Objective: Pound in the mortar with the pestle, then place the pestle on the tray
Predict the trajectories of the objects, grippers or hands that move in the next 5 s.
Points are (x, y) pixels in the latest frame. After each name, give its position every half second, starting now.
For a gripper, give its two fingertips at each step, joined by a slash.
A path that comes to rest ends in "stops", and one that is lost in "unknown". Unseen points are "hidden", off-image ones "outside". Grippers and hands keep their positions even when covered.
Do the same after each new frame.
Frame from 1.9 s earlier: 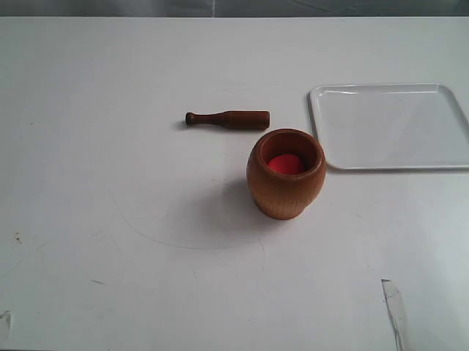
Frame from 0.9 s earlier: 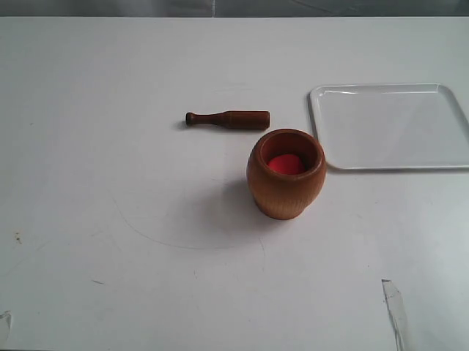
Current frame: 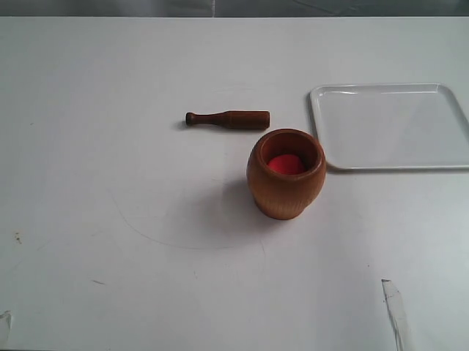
dark wooden pestle: (232, 120) (232, 120) (232, 120) (232, 120) (232, 120) (234, 120) (237, 121) (238, 68) (237, 0) (284, 0) (291, 45)
robot's right gripper: outside outside (225, 79)/(225, 79) (204, 116)/(204, 112) (194, 128)/(198, 104) (198, 130)/(201, 111) (212, 128)/(214, 117) (190, 46)/(196, 33) outside outside outside

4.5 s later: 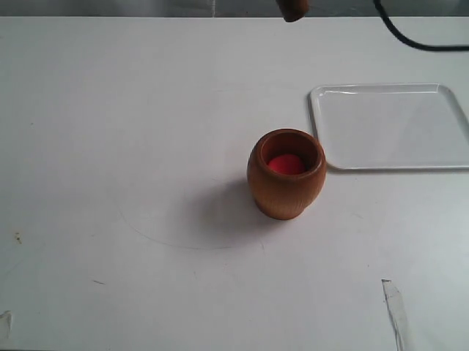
dark wooden pestle: (284, 0) (291, 45) (298, 89) (286, 113) (281, 101) (274, 106) (282, 92) (282, 106) (280, 103) (313, 71) (364, 49)
robot's right gripper: outside outside (285, 63)/(301, 51) (270, 122)/(283, 112) (264, 96)/(278, 87) (250, 106)/(263, 96) (264, 42)/(281, 29) (265, 114)/(279, 103) (259, 102)/(273, 91) (258, 75)/(273, 63) (252, 116)/(264, 105)

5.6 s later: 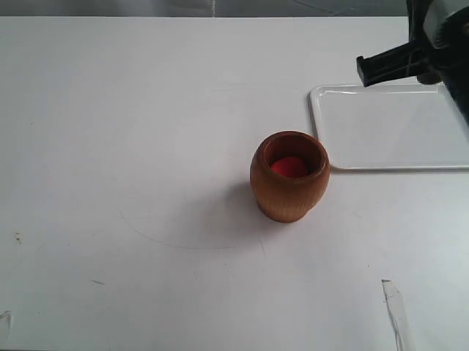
dark wooden pestle: (425, 22) (378, 69) (360, 122) (354, 134) (350, 135) (351, 135) stops
robot's right gripper: outside (343, 35)/(358, 30) (338, 117)/(350, 114) (334, 107)/(355, 101) (356, 15)/(358, 15) outside outside outside outside outside outside

